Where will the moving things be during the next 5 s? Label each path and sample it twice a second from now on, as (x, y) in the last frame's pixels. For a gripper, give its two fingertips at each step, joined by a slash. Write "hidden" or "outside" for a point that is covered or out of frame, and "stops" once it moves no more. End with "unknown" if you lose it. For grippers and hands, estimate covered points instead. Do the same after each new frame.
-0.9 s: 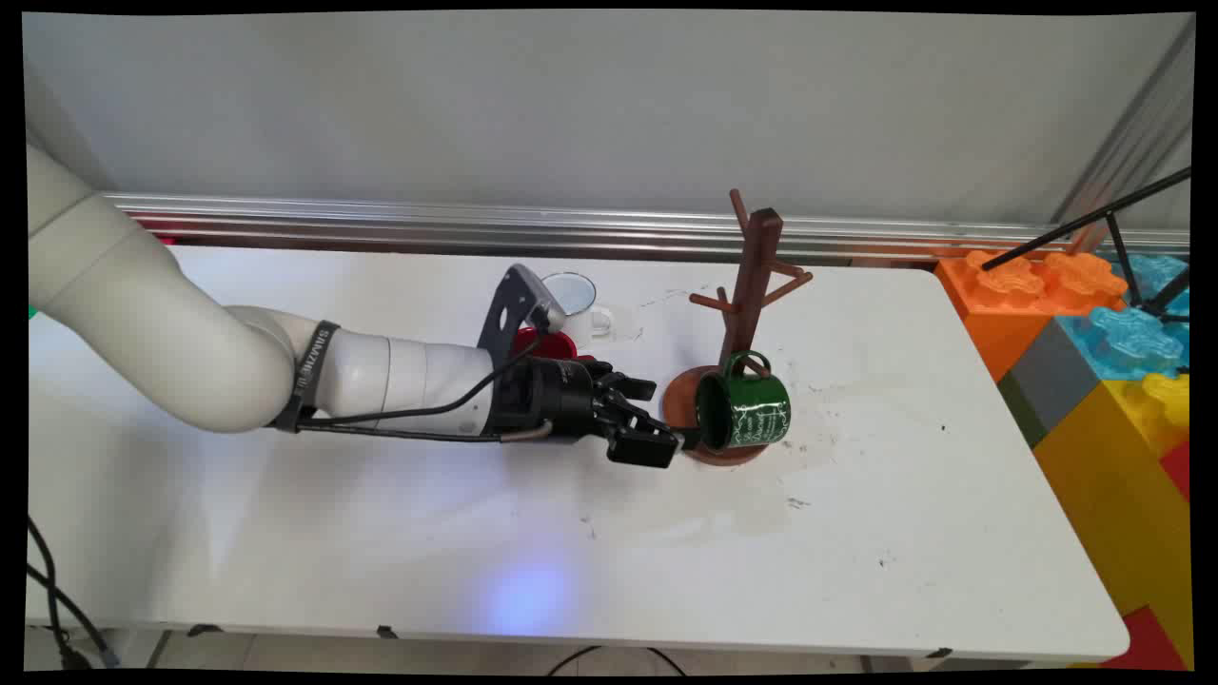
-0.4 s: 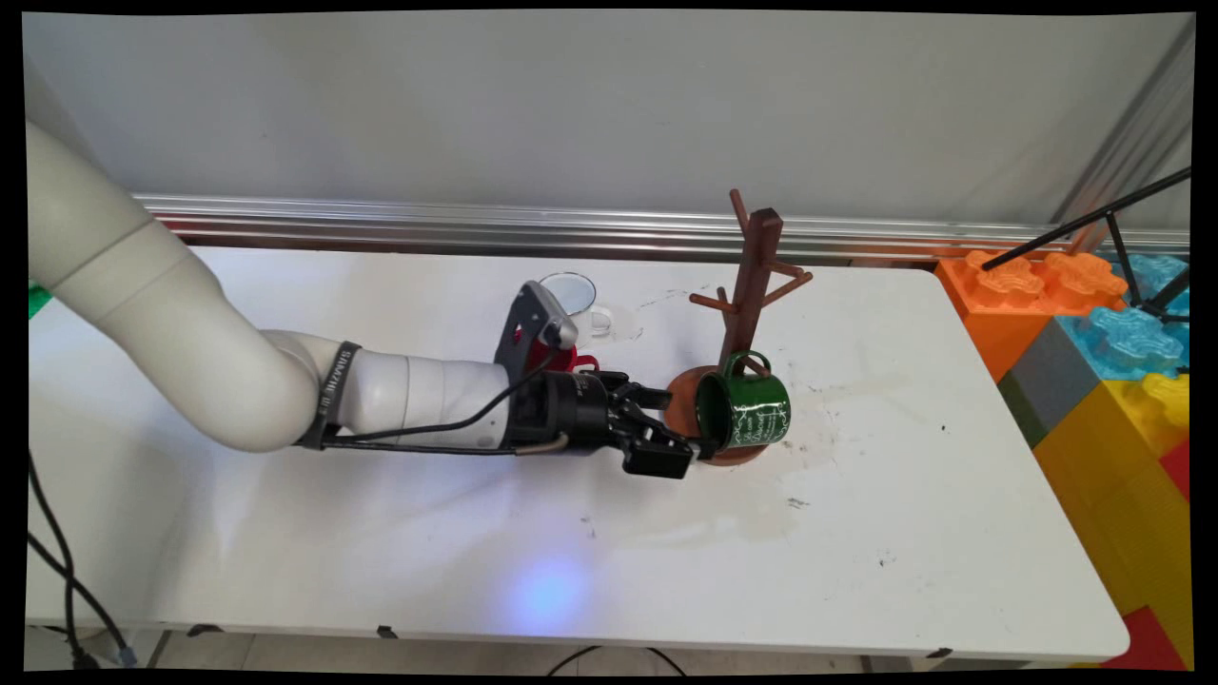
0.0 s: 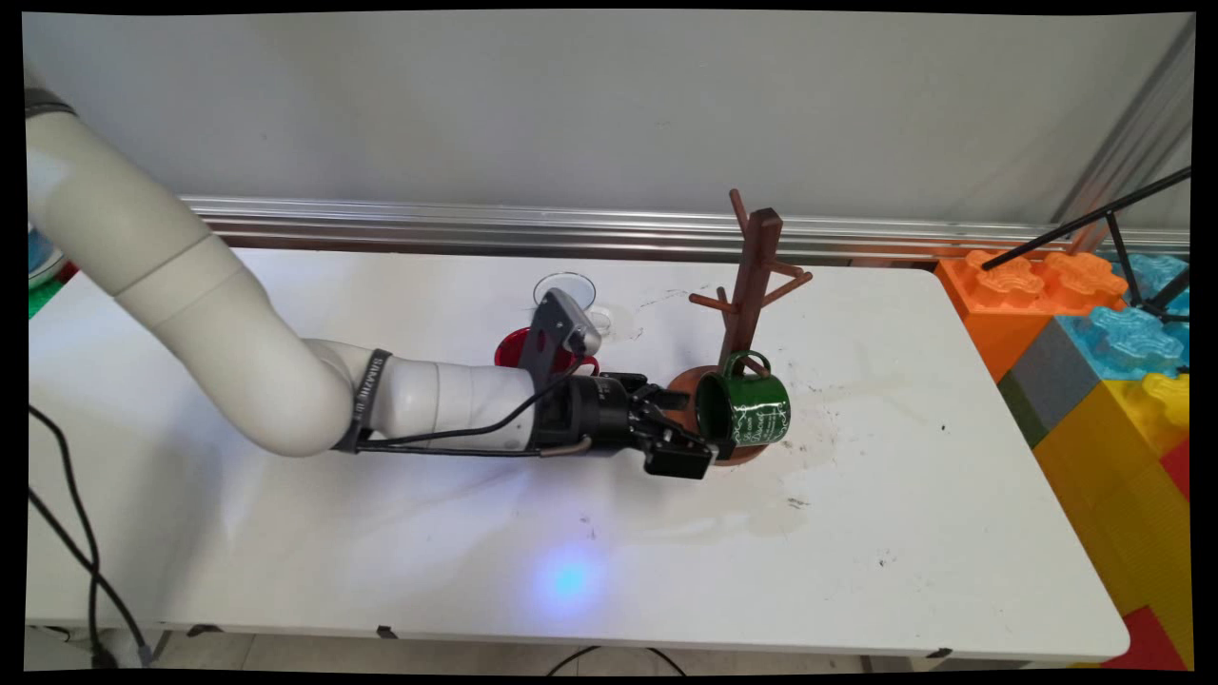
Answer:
green mug with white lettering: (744, 409) (744, 409) (744, 409) (750, 405) (756, 401) (760, 418) (763, 436) (751, 446) (727, 449) (699, 430) (671, 412)
black robot gripper: (689, 401)/(731, 451) (715, 404)/(754, 448) (735, 415)/(759, 440) (750, 424)/(758, 432) (756, 421)/(763, 428) (759, 438)/(766, 447) (759, 457)/(767, 466) (745, 470)/(752, 479) (719, 475)/(725, 485) (688, 456)/(692, 466) (657, 437)/(659, 448)

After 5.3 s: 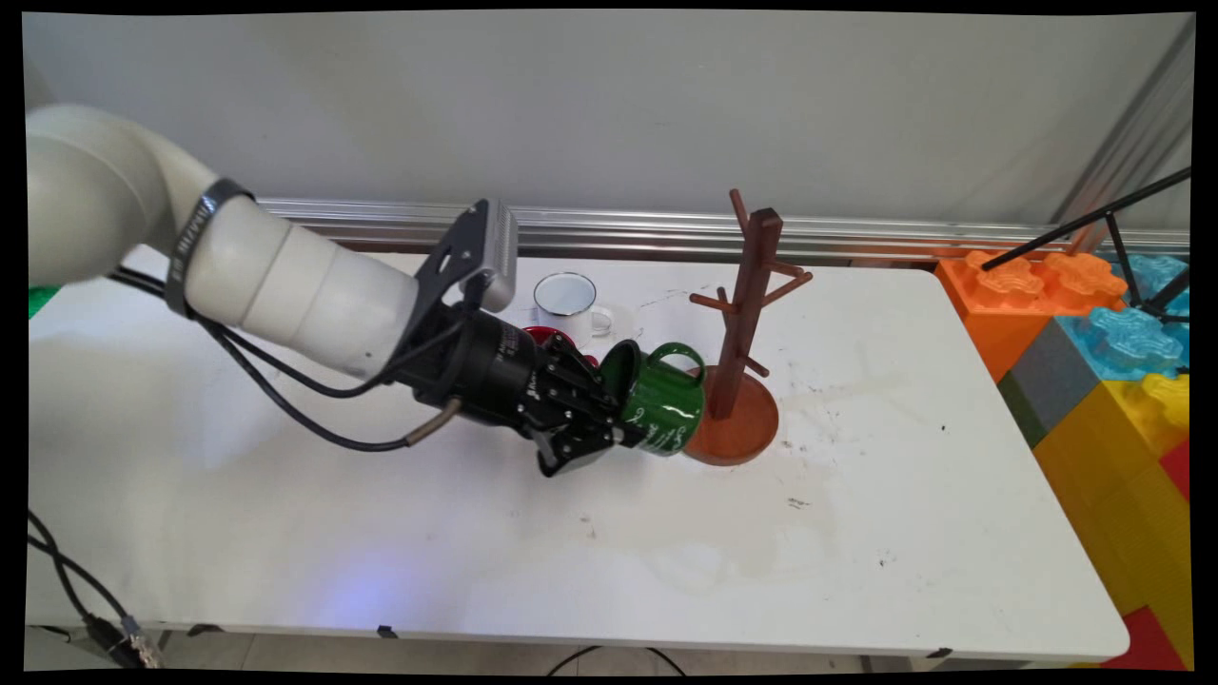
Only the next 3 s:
green mug with white lettering: (653, 400) (609, 411) (564, 422) (524, 433) (532, 448) (540, 463) (544, 472)
black robot gripper: (636, 424)/(638, 436) (591, 433)/(590, 444) (546, 442)/(543, 451) (505, 452)/(499, 459) (511, 465)/(505, 472) (518, 477)/(510, 484) (521, 485)/(514, 491)

